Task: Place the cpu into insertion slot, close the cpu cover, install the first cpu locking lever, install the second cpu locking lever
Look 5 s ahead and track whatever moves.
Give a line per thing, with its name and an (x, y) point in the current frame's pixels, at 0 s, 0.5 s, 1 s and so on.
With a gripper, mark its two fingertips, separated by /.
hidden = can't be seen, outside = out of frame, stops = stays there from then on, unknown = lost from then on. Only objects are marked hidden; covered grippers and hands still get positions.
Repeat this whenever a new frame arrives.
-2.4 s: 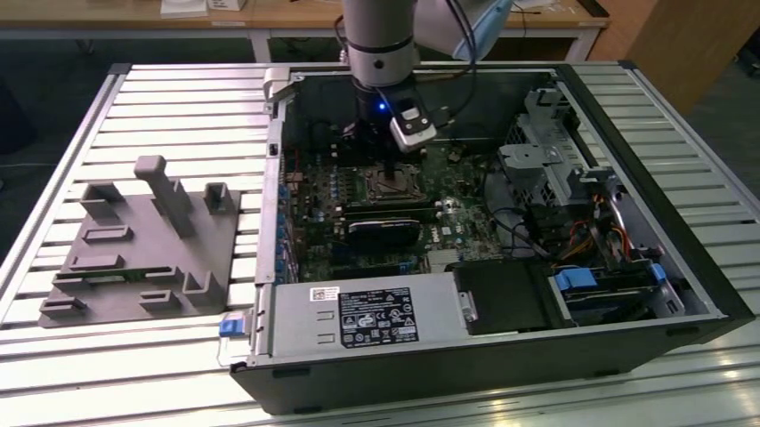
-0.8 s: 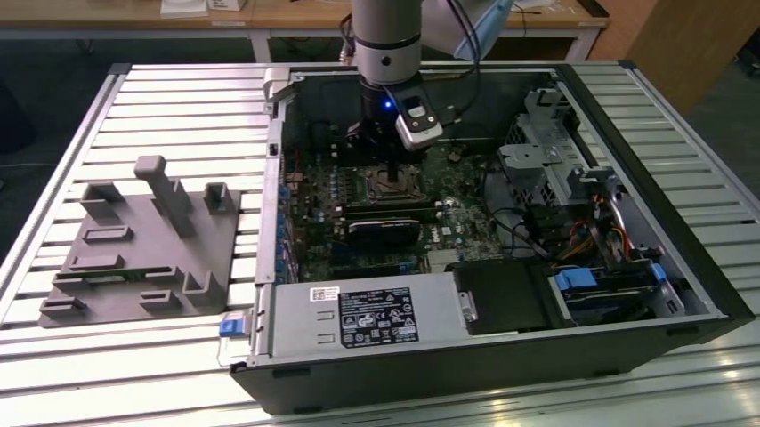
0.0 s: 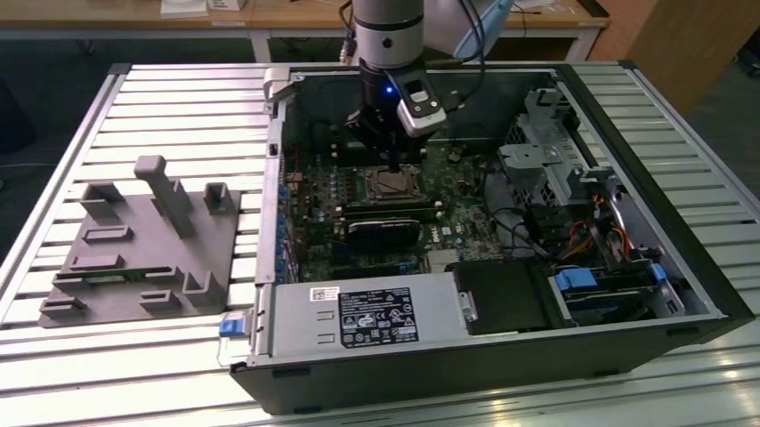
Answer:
gripper: (395, 175)/(394, 175) (395, 173)/(395, 173) (395, 172)/(395, 172) (395, 173)/(395, 173) (396, 174)/(396, 174) (399, 177)/(398, 177) (401, 181)/(401, 181) (402, 185)/(402, 185) (403, 190)/(403, 190) (400, 193)/(400, 193) (394, 192)/(394, 192)

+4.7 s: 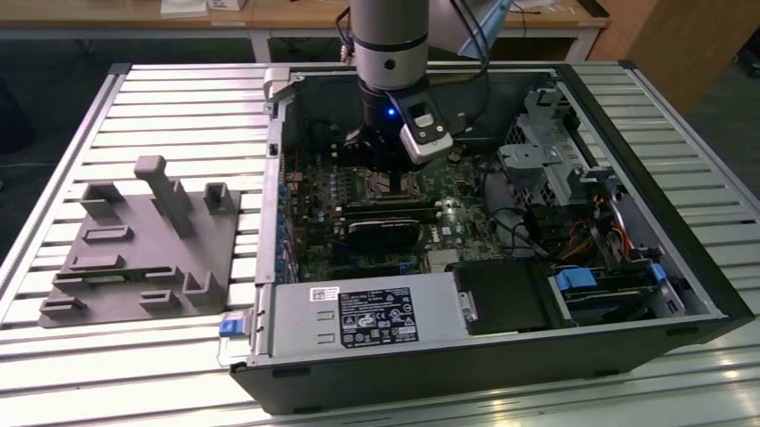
gripper: (397, 193)/(397, 193) (392, 191)/(392, 191) (389, 191)/(388, 191) (387, 192)/(387, 192) (387, 193)/(387, 193) (387, 194)/(387, 194) (387, 196)/(387, 196) stops

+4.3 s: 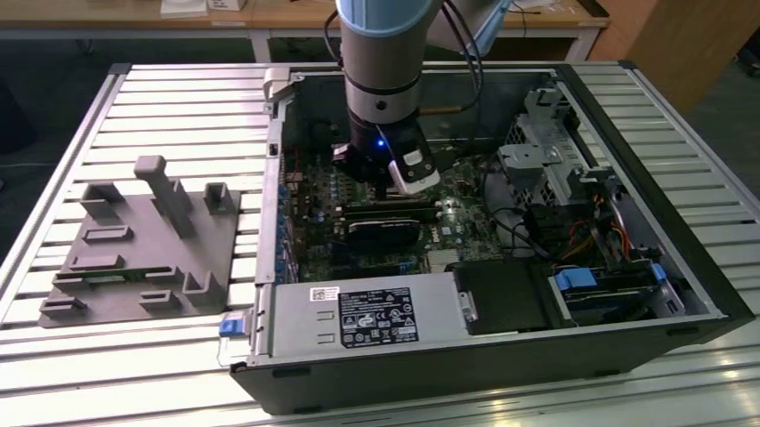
gripper: (382, 199)/(382, 199) (382, 199)/(382, 199) (382, 200)/(382, 200) (382, 202)/(382, 202) (380, 204)/(380, 204) (377, 204)/(377, 204) (376, 205)/(375, 205) (374, 205)/(374, 205) (371, 204)/(371, 204) (367, 205)/(366, 205) (365, 205)/(364, 205)

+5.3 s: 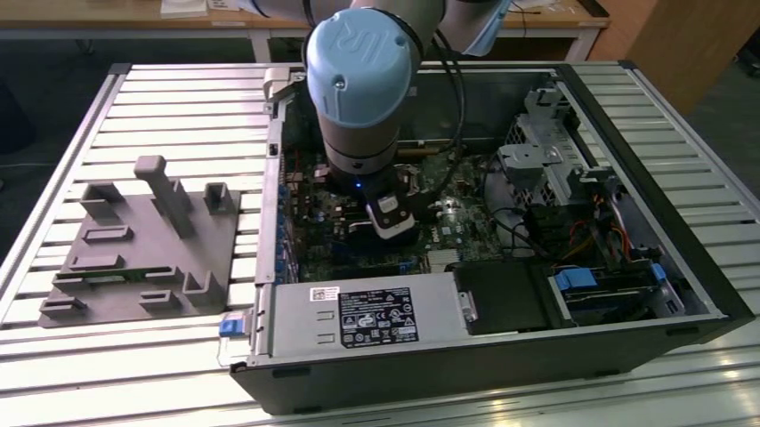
gripper: (365, 205)/(364, 205) (365, 204)/(364, 204) (364, 204)/(364, 204) (364, 204)/(364, 204) (364, 204)/(364, 204) (364, 199)/(364, 199) (365, 196)/(364, 196) (370, 197)/(370, 197) (378, 197)/(377, 197) (381, 194)/(380, 194) (385, 194)/(385, 194)

